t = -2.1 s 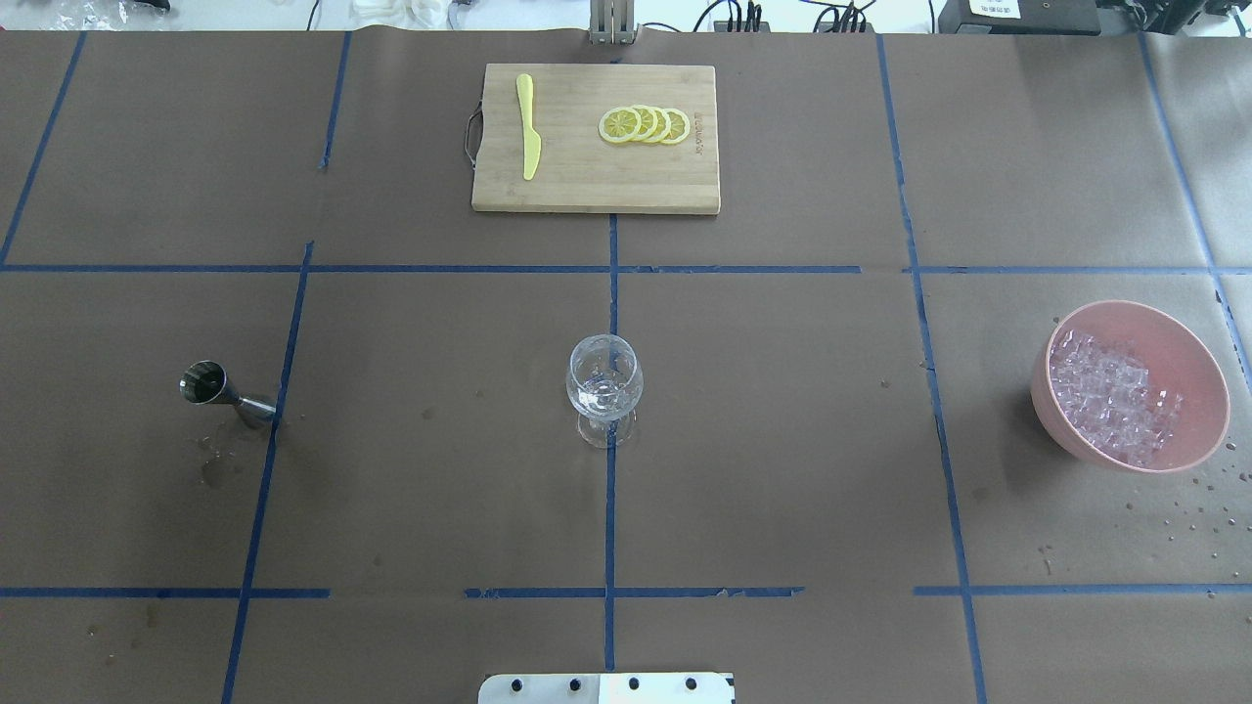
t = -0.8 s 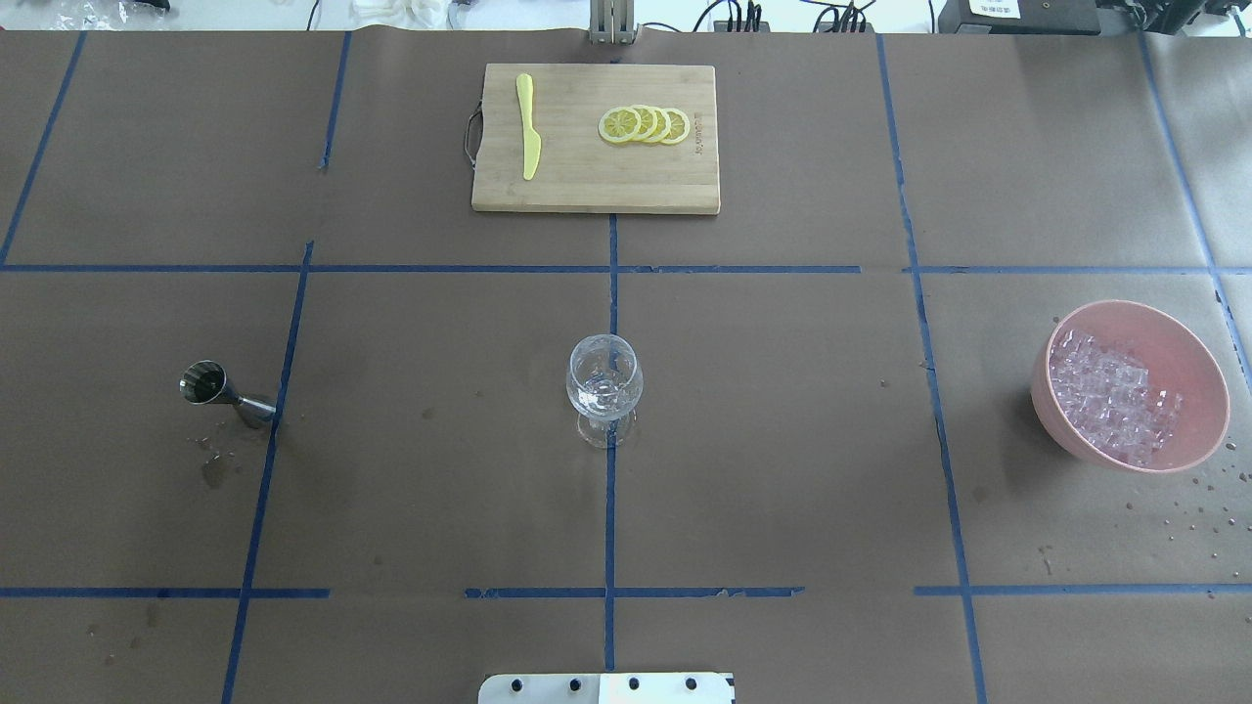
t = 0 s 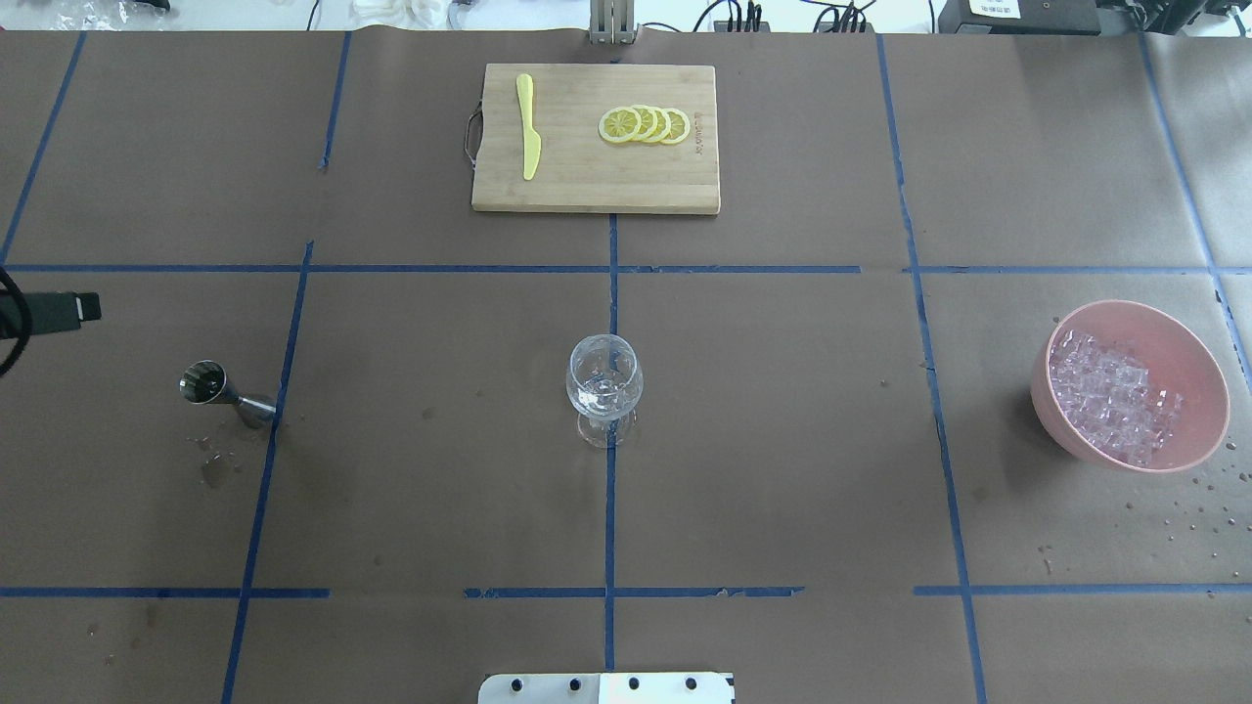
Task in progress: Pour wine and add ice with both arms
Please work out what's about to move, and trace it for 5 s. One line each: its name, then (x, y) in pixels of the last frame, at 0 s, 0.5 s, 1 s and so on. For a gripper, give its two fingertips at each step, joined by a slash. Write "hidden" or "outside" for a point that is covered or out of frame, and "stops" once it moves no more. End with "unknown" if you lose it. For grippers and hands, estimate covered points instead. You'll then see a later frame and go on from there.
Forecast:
steel jigger: (229, 395) (229, 395) (229, 395) (229, 395) (229, 395) (229, 395) (229, 395) (229, 395) (227, 391) (222, 363) (256, 320)
robot's left gripper: outside/(95, 307) (91, 401)/(184, 390) (130, 437)/(215, 424) (165, 424)/(247, 414) (209, 419)/(285, 411) (209, 410)/(280, 403) (202, 395)/(267, 387) (206, 389)/(263, 381) (220, 380)/(248, 376) (221, 352)/(241, 348) (251, 311)/(270, 307)
robot's right gripper: outside outside outside outside outside (1233, 219)/outside (1219, 226)/outside stops

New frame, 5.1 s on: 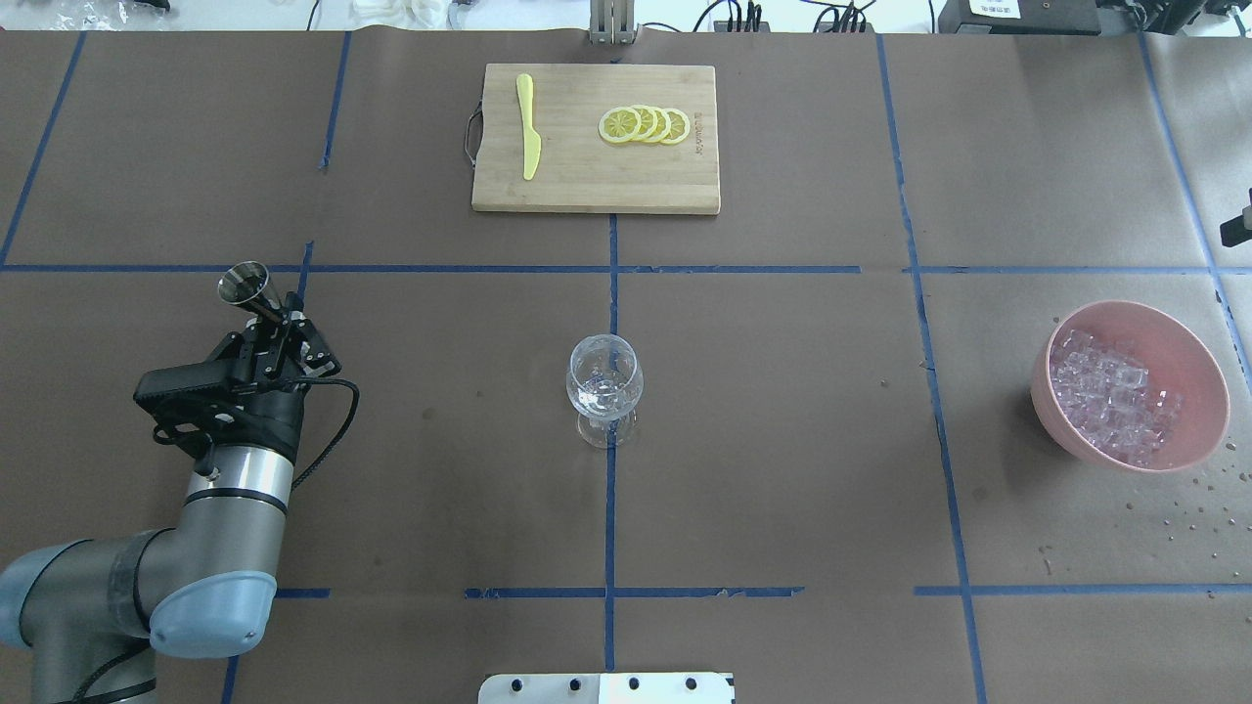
steel jigger: (268, 307) (322, 263) (365, 237) (430, 235) (479, 256) (504, 291) (519, 313) (520, 318) (520, 322) stops
robot's left gripper: (275, 297)/(294, 294) (328, 255)/(349, 254) (368, 222)/(390, 223) (433, 226)/(456, 230) (494, 263)/(516, 270) (512, 291)/(533, 301) (506, 283)/(525, 296) (510, 284)/(525, 299) (513, 290)/(525, 305) stops
robot's right gripper: (1224, 233)/outside (1227, 240)/outside (1208, 272)/outside (1188, 303)/outside (1172, 316)/outside stops

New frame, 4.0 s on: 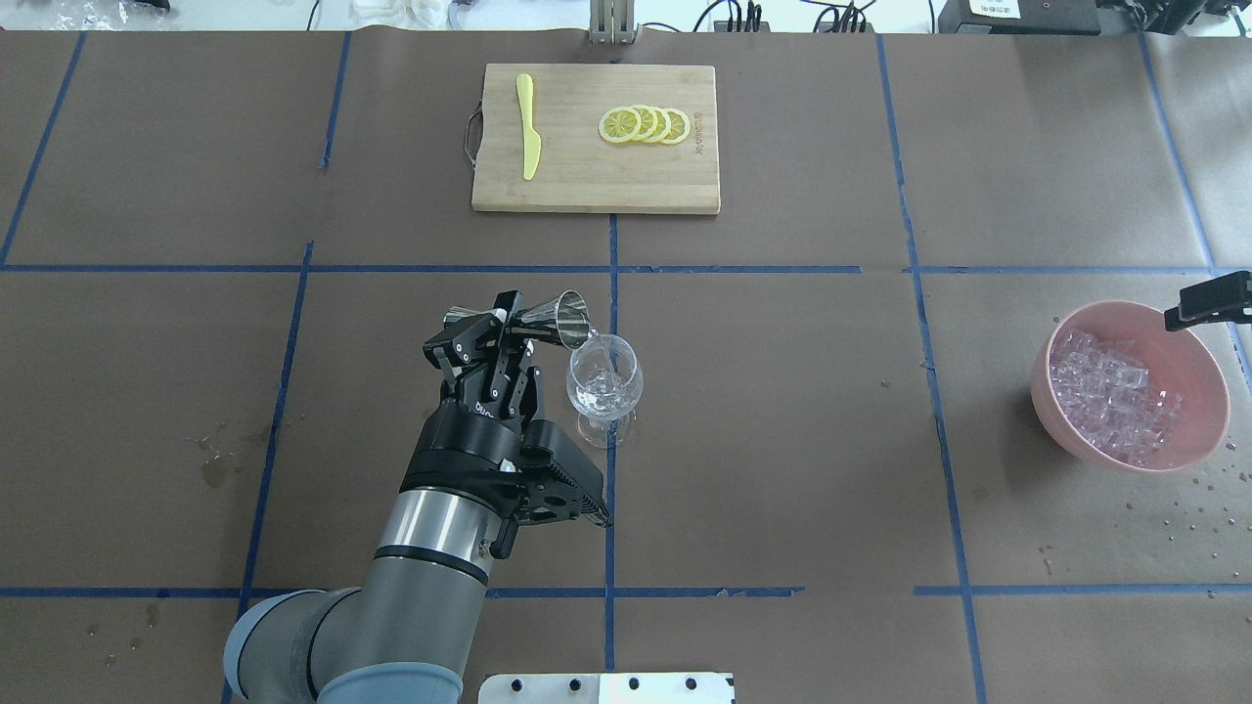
steel jigger: (520, 323) (518, 326) (515, 329) (513, 332) (513, 332) (509, 332) (482, 331) (407, 331) (291, 338) (208, 332) (181, 328)
robot's left gripper: (513, 290)/(525, 305) (513, 294)/(522, 309) (516, 299)/(521, 314) (514, 296)/(516, 311) (513, 298)/(516, 312) (510, 297)/(515, 312) (482, 300)/(491, 314) (413, 299)/(422, 312) (284, 308)/(296, 320) (203, 299)/(216, 312) (176, 296)/(190, 308)
robot's right gripper: (1169, 318)/(1249, 327) (1169, 318)/(1249, 327) (1168, 317)/(1249, 327) (1168, 317)/(1249, 328) (1167, 315)/(1247, 326) (1165, 314)/(1245, 324) (1164, 312)/(1244, 322) (1159, 321)/(1239, 330) (1130, 334)/(1205, 341) (1108, 350)/(1179, 358) (1100, 364)/(1161, 369)

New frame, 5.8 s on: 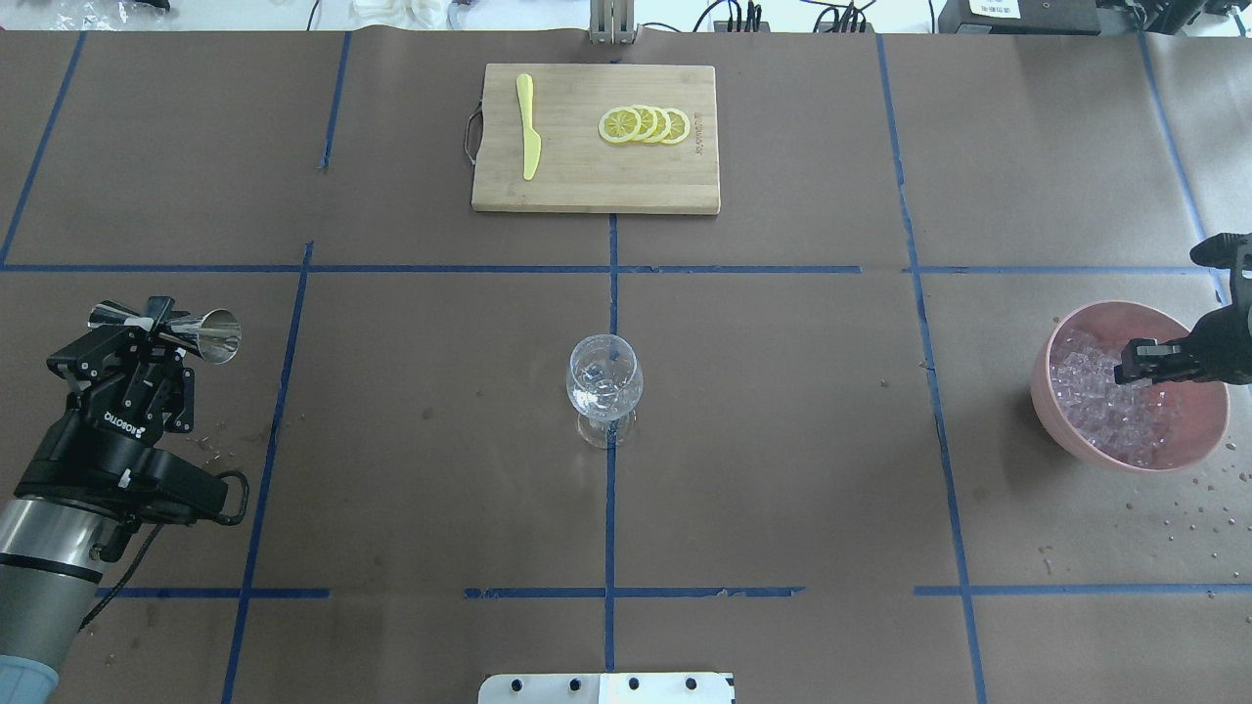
steel jigger: (166, 327) (162, 328) (159, 338) (158, 359) (150, 372) (179, 374) (208, 376) stops
clear ice cube: (1129, 377) (1145, 355) (1146, 340) stops
robot's left gripper: (165, 296)/(180, 309) (155, 299)/(172, 311) (150, 311)/(172, 322) (176, 340)/(197, 348) (160, 356)/(180, 360) (191, 359)/(211, 363) (213, 358)/(234, 362) (234, 362)/(252, 363) stops
robot's right gripper: (1118, 371)/(1140, 372) (1133, 344)/(1155, 346) (1132, 329)/(1153, 331) stops

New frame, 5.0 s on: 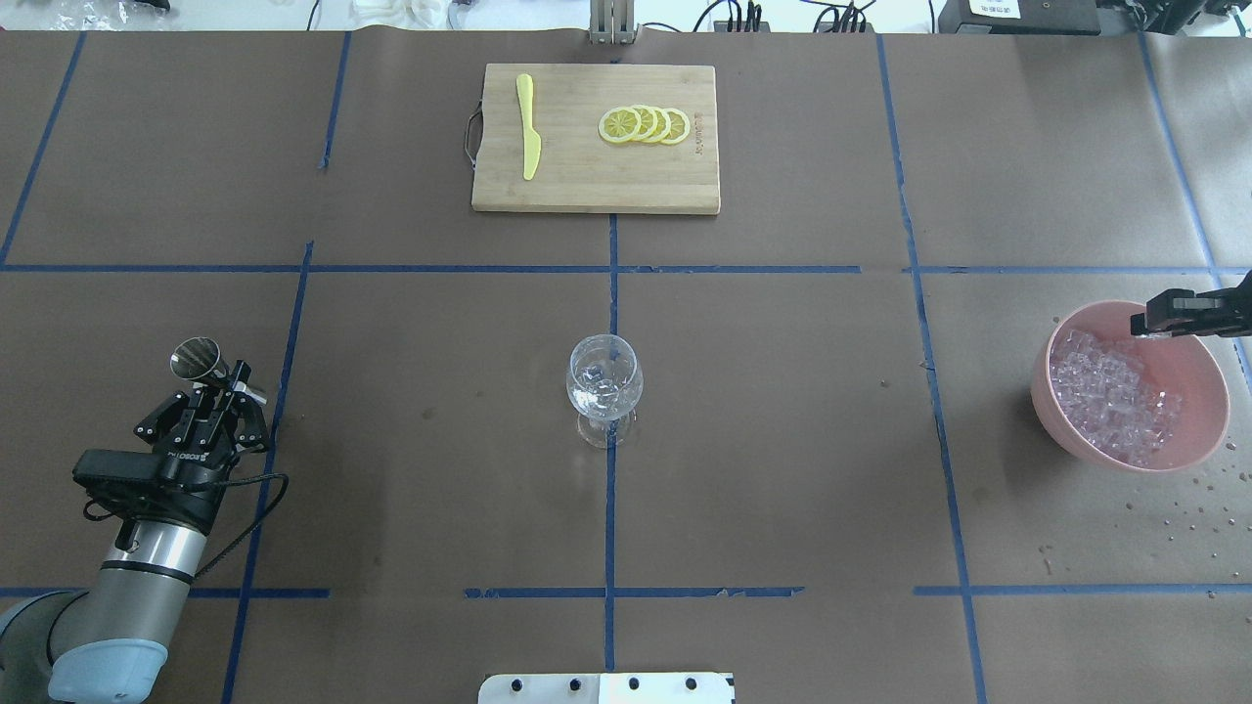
clear ice cube: (1146, 334) (1146, 334) (1146, 334) (1146, 334) (1146, 334) (1146, 334) (1146, 334) (1139, 330) (1087, 319) (995, 300) (863, 299)
robot's left gripper: (225, 362)/(243, 363) (220, 363)/(239, 365) (223, 364)/(246, 366) (226, 366)/(253, 369) (219, 366)/(254, 370) (195, 367)/(270, 376) (183, 371)/(260, 386) (176, 390)/(250, 411) (202, 424)/(268, 447) (149, 463)/(213, 491) (132, 518)/(189, 552)
robot's right gripper: (1133, 322)/(1155, 324) (1133, 322)/(1154, 324) (1133, 322)/(1154, 324) (1133, 322)/(1154, 324) (1132, 322)/(1154, 324) (1132, 321)/(1153, 323) (1132, 321)/(1153, 323) (1122, 318)/(1144, 320) (1093, 307)/(1114, 310) (987, 286)/(1007, 290) (841, 288)/(862, 293)

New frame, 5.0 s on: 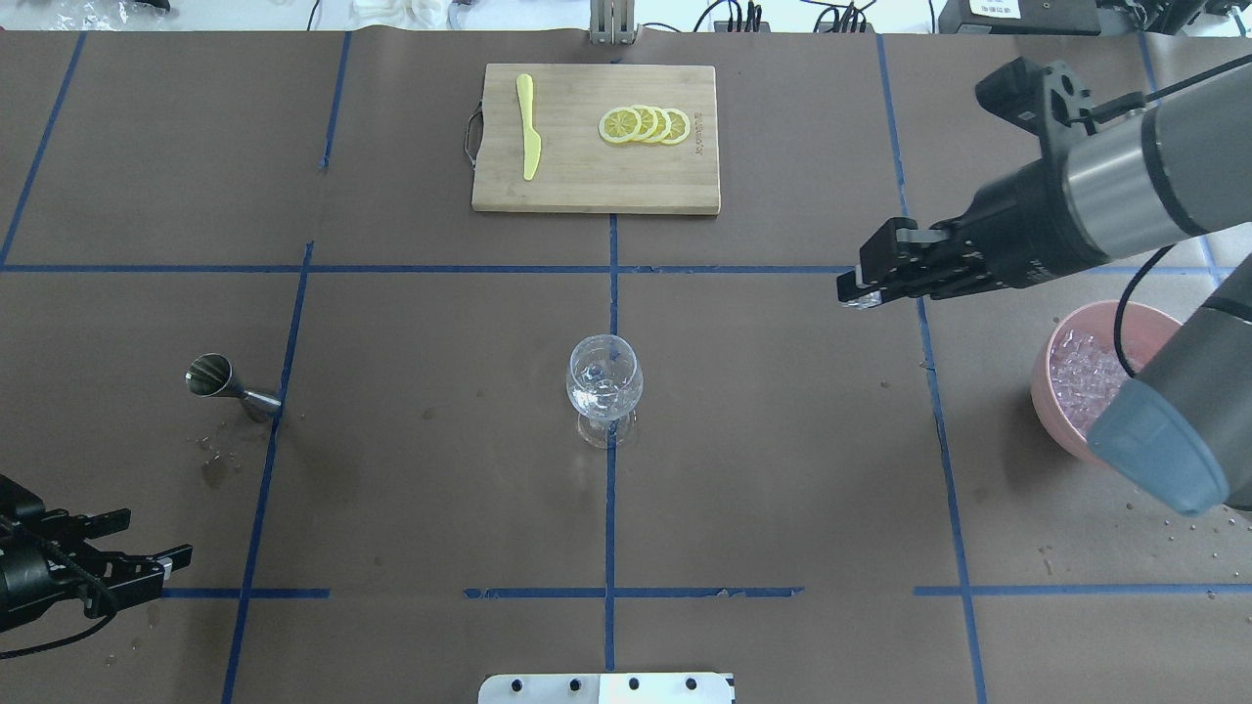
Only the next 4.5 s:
clear ice cube: (863, 299) (717, 326) (646, 356) (614, 358) (607, 375) stops
robot's left gripper: (132, 518)/(189, 552) (103, 512)/(162, 544) (95, 490)/(159, 519) (89, 478)/(153, 506) (90, 476)/(152, 502) (100, 424)/(164, 450) (85, 299)/(156, 329) (49, 158)/(129, 184) outside/(10, 130) outside
robot's right gripper: (841, 288)/(862, 293) (696, 314)/(719, 318) (627, 347)/(651, 349) (598, 349)/(623, 352) (568, 339)/(622, 345) (558, 319)/(644, 332) (631, 239)/(714, 259) (771, 147)/(849, 168) (947, 148)/(1029, 141) (1134, 150)/(1208, 135)

